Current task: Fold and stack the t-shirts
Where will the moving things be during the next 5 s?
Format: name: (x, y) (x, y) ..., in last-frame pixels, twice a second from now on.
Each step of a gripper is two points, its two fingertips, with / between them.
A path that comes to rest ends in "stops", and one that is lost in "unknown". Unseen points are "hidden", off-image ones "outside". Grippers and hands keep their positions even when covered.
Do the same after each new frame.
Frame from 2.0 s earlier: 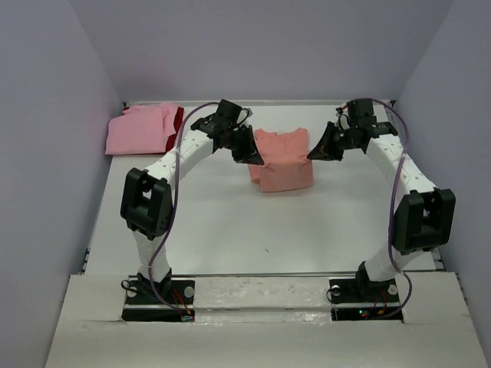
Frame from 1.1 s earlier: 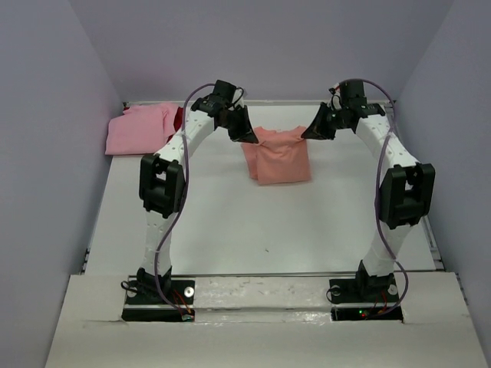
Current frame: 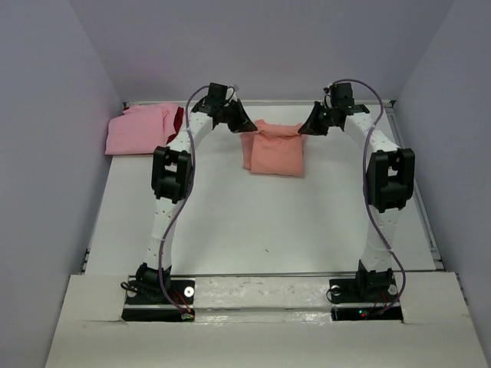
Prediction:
salmon t-shirt: (273, 149) (274, 147) (274, 148) (276, 169) (281, 204) (282, 234) (281, 231) (279, 226) (277, 218) stops
robot's left gripper: (256, 128)/(256, 128) (257, 135)/(257, 135) (258, 137)/(258, 137) (255, 151)/(255, 151) (260, 197)/(260, 197) (255, 224)/(255, 224) (259, 210)/(259, 210) (257, 207)/(257, 207) (256, 194)/(256, 194) (247, 193)/(263, 188) (254, 174)/(257, 173)
robot's right gripper: (300, 132)/(300, 132) (299, 132)/(299, 132) (299, 142)/(299, 142) (300, 157)/(300, 157) (303, 193)/(303, 193) (310, 216)/(310, 216) (313, 214)/(313, 214) (311, 208)/(311, 208) (309, 200)/(309, 200) (302, 188)/(318, 194) (306, 192)/(306, 192)

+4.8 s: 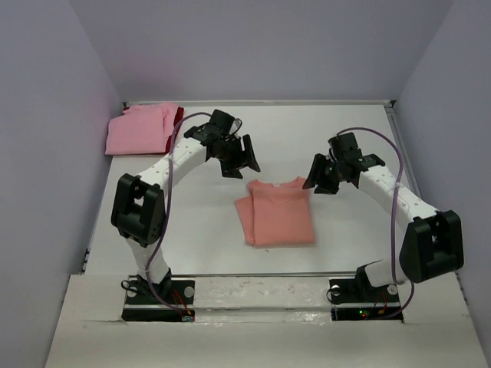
robot's left gripper: (244, 177)/(260, 170) (262, 182)/(262, 182) (274, 185)/(274, 185) (277, 185)/(277, 185) (278, 195)/(278, 195) (271, 198)/(271, 198) (267, 194)/(267, 194) (270, 172)/(270, 172) (267, 185)/(267, 185) (283, 195)/(283, 195) (286, 197)/(286, 197)
robot's right gripper: (303, 187)/(313, 191) (299, 193)/(299, 193) (290, 193)/(290, 193) (290, 192)/(290, 192) (290, 191)/(290, 191) (291, 190)/(291, 190) (301, 187)/(301, 187) (301, 169)/(301, 169) (293, 212)/(293, 212) (293, 221)/(293, 221) (285, 227)/(285, 227)

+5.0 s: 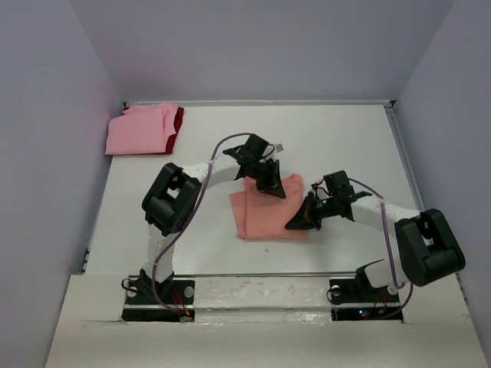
salmon t-shirt: (270, 209) (270, 209) (267, 209) (263, 206) (260, 204) (258, 201) (253, 191) (246, 176) (242, 169) stops
robot's left gripper: (286, 197)/(286, 197) (285, 198)/(285, 198) (285, 200)/(285, 200) (284, 199)/(284, 199) (269, 184)/(269, 184) (251, 170)/(251, 170) (249, 172)/(249, 172) (234, 156)/(234, 156) (233, 160)/(233, 160) (222, 162)/(234, 159) (210, 187)/(225, 181)
robot's right gripper: (285, 227)/(285, 227) (274, 228)/(274, 228) (274, 236)/(274, 236) (273, 233)/(273, 233) (273, 232)/(273, 232) (271, 229)/(271, 229) (264, 216)/(264, 216) (251, 196)/(251, 196) (248, 186)/(248, 186) (241, 153)/(250, 160) (255, 152)/(266, 158)

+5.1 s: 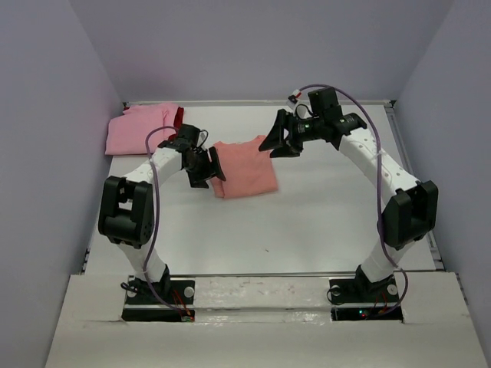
salmon t-shirt: (242, 169) (243, 169) (245, 168) (249, 163) (234, 146) (214, 136) (201, 133) (194, 131) (197, 131) stops
robot's left gripper: (210, 186)/(225, 180) (214, 185)/(230, 178) (225, 181)/(233, 177) (232, 175)/(232, 174) (220, 157)/(220, 156) (192, 144)/(193, 144) (183, 141)/(183, 140) (169, 137)/(176, 135) (171, 137)/(190, 131) (169, 123)/(189, 116) (195, 112)/(195, 112)
robot's right gripper: (259, 149)/(269, 155) (270, 146)/(280, 153) (276, 146)/(286, 154) (281, 145)/(291, 153) (286, 151)/(295, 159) (286, 153)/(295, 161) (286, 154)/(295, 162) (286, 157)/(295, 166) stops

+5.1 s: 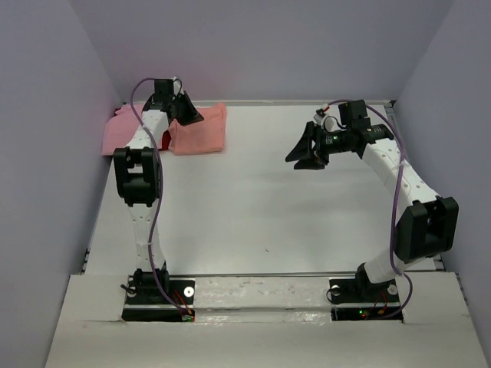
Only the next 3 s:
robot's left gripper: (203, 118)/(203, 118) (211, 126)/(211, 126) (213, 136)/(213, 136) (214, 133)/(214, 133) (214, 110)/(214, 110) (212, 148)/(212, 148) (180, 160)/(204, 151)
robot's right gripper: (286, 159)/(293, 166) (286, 159)/(293, 166) (286, 159)/(293, 166) (286, 159)/(293, 166) (286, 159)/(294, 166) (299, 161)/(312, 165) (308, 156)/(326, 157)

